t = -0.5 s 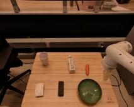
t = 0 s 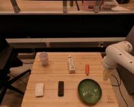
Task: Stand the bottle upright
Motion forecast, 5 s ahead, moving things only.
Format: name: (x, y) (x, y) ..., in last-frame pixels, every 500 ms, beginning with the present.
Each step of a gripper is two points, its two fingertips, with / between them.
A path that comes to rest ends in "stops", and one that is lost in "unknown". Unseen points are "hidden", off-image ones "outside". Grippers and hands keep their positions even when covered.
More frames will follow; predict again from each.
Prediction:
robot's right gripper: (104, 78)/(100, 63) (104, 78)/(100, 63) (104, 78)/(100, 63) (103, 76)/(98, 61) (100, 73)/(95, 59) (97, 69)/(92, 56) (96, 68)/(90, 55) (94, 66)/(88, 54) (94, 66)/(87, 53) (94, 64)/(86, 52) (94, 64)/(86, 51)

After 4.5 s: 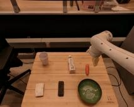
robot's right gripper: (94, 64)/(86, 52) (94, 64)/(86, 51) (93, 63)/(85, 51) (91, 63)/(84, 51) (90, 63)/(82, 51) (89, 63)/(81, 51) (89, 62)/(81, 51) (88, 63)/(80, 52) (88, 63)/(79, 53) (87, 63)/(78, 53) (87, 64)/(77, 54)

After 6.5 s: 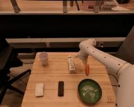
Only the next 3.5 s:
robot's right gripper: (84, 65)/(74, 57) (84, 64)/(73, 57) (82, 61)/(71, 56) (79, 59)/(68, 56) (76, 56)/(64, 54) (74, 57)/(63, 56) (74, 59)/(63, 58) (72, 59)/(66, 58)

